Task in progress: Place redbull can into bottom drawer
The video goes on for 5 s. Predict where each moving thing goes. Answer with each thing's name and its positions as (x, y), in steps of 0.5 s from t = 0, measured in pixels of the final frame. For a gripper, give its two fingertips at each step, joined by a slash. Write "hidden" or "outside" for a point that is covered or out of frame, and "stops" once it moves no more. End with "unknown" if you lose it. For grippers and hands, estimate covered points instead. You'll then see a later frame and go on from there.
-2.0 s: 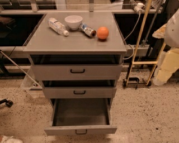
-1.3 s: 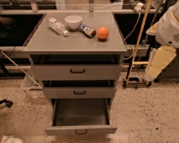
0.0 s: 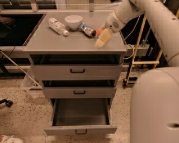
silver and blue Red Bull can: (88, 30) (88, 30) (88, 30) (88, 30) (88, 30) (88, 30) (88, 30) (87, 30) (84, 31) (86, 29) (90, 23)
orange: (103, 33) (103, 33) (103, 33) (103, 33) (103, 33) (103, 33) (103, 33) (103, 33) (108, 34) (115, 35) (114, 34)
robot gripper with yellow fingers: (97, 47)/(100, 27) (90, 43)/(97, 24) (90, 41)/(97, 22) (84, 38)/(93, 21) (77, 35)/(89, 20) (77, 37)/(90, 22) (77, 39)/(91, 23) (77, 39)/(91, 24) (81, 39)/(88, 30) (84, 37)/(90, 29) (91, 32)/(95, 24)

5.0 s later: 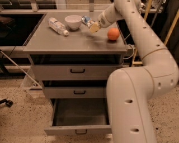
silver and blue Red Bull can: (90, 23) hidden hidden hidden (119, 1) (112, 15) (110, 20) (108, 31) (108, 45) (109, 55) (103, 66)
orange: (114, 34) (115, 35) (116, 35) (117, 36) (115, 35) (116, 36) stops
robot gripper with yellow fingers: (91, 32)/(95, 24) (104, 21)/(108, 15) (116, 10)/(121, 6) (122, 5)/(128, 0) (117, 12)/(123, 2) (117, 29)/(123, 16) (116, 33)/(122, 21) (113, 44)/(119, 33) (112, 57)/(116, 46) (114, 67)/(117, 57) (108, 76)/(110, 66)

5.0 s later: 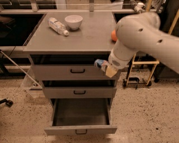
silver and blue Red Bull can: (103, 66) (101, 77) (102, 78) (103, 83) (107, 92) (107, 98) (106, 101) (103, 107) (99, 112) (101, 112) (100, 115)
robot gripper with yellow fingers: (108, 76)/(110, 66) (106, 85)/(108, 77) (106, 86)/(109, 79) (107, 90)/(109, 83) (109, 99)/(111, 92) (109, 104)/(111, 98) (108, 106)/(110, 100) (105, 111)/(106, 105) (103, 116)/(104, 110) (104, 117)/(106, 111) (103, 120)/(105, 114)

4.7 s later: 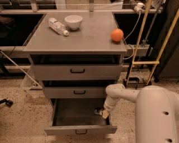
silver and blue Red Bull can: (101, 112) (100, 116) (99, 120) (94, 122) (94, 122) (94, 122) (95, 120) (98, 115) (98, 114) (98, 115) (98, 116)
robot gripper with yellow fingers: (104, 118)/(106, 111) (103, 122)/(105, 115) (101, 126)/(103, 120) (97, 128)/(100, 121) (97, 128)/(100, 121) (97, 129)/(100, 120) (96, 132)/(101, 116) (94, 135)/(101, 113) (98, 134)/(106, 113) (104, 133)/(116, 113) (112, 133)/(133, 115)

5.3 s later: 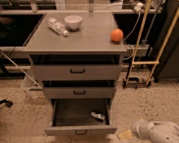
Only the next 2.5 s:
robot gripper with yellow fingers: (117, 137)/(141, 117) (117, 136)/(141, 117) (117, 133)/(143, 114) (114, 129)/(146, 108) (109, 126)/(146, 104) (107, 124)/(145, 102)

